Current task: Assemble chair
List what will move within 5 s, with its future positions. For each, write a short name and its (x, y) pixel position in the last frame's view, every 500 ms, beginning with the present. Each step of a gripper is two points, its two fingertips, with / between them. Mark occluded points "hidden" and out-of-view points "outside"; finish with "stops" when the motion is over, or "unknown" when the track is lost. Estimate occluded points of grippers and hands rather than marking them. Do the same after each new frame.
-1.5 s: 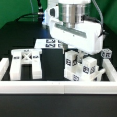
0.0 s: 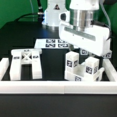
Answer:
white chair seat with legs: (84, 68) (81, 67) (79, 67) (77, 67) (77, 64) (78, 55) (73, 56) (75, 55) (79, 54) (81, 54) (75, 57)
gripper: (74, 56)/(87, 62) (73, 61)/(86, 68) (72, 63)/(84, 70) (75, 65)/(81, 68) (75, 64)/(81, 67) (77, 52)/(83, 54) (72, 52)/(77, 54) (71, 44)/(76, 47) (69, 45)/(74, 48) (81, 44)/(87, 47) (77, 44)/(82, 47)

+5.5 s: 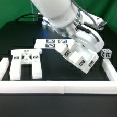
white chair seat with legs: (78, 56) (80, 56) (83, 56) (82, 55) (82, 55) (84, 57) (84, 57) stops
gripper: (80, 42)/(85, 45) (83, 43)/(88, 45) (82, 42)/(88, 44) (80, 41)/(86, 44) (79, 42)/(85, 44) (76, 41)/(85, 46) (73, 41)/(87, 47) (69, 42)/(82, 48) (67, 46)/(80, 52) (69, 48)/(84, 54) (61, 51)/(78, 53)

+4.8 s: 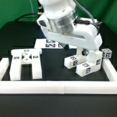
gripper: (68, 50)/(83, 54) (55, 52)/(73, 51) (53, 55)/(72, 55) (33, 57)/(52, 56) (31, 57)/(50, 56) (31, 60)/(50, 58) (28, 61)/(47, 59) (26, 63)/(46, 61) (26, 66)/(45, 64) (28, 70)/(46, 68) (27, 71)/(46, 68)

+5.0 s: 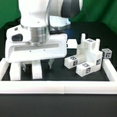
white chair backrest: (26, 63) (26, 63) (27, 61) (28, 54) (30, 48) (31, 47) (36, 44) (47, 37) (49, 35) (56, 33) (63, 30)
gripper: (27, 71)/(46, 68) (28, 71)/(46, 69) (33, 70)/(41, 69) (34, 70)/(43, 69) (36, 53)/(45, 52) (37, 53)/(45, 52) (39, 51)/(47, 51) (49, 40)/(56, 42) (49, 41)/(56, 42) (59, 34)/(66, 35) (66, 34)/(73, 35)

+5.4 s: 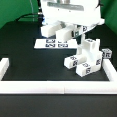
white chair backrest: (69, 28) (74, 28) (79, 28) (84, 29) (88, 28) (91, 28) (92, 29) (93, 30) (93, 31) (93, 33) (93, 33)
gripper: (67, 34)/(74, 36) (70, 34)/(76, 36) (78, 32)/(85, 34) (80, 33)/(86, 36) (85, 32)/(91, 34) (85, 33)/(92, 35) (89, 33)/(95, 36) (89, 34)/(95, 37) (90, 36)/(97, 39) (90, 37)/(96, 40) (90, 37)/(96, 40)

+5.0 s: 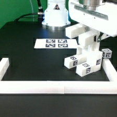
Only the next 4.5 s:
white chair seat with legs: (85, 57) (85, 57) (85, 57) (85, 57) (86, 57) (86, 57) (87, 57) stops
white chair backrest: (93, 33) (93, 33) (93, 34) (93, 34) (93, 36) (93, 36) (95, 36) stops
gripper: (90, 37)/(96, 40) (90, 37)/(96, 40) (90, 38)/(96, 41) (90, 38)/(96, 41) (90, 40)/(97, 43) (90, 40)/(97, 43) (92, 40)/(99, 43) (93, 40)/(100, 43) (93, 40)/(101, 43) (93, 41)/(100, 44)

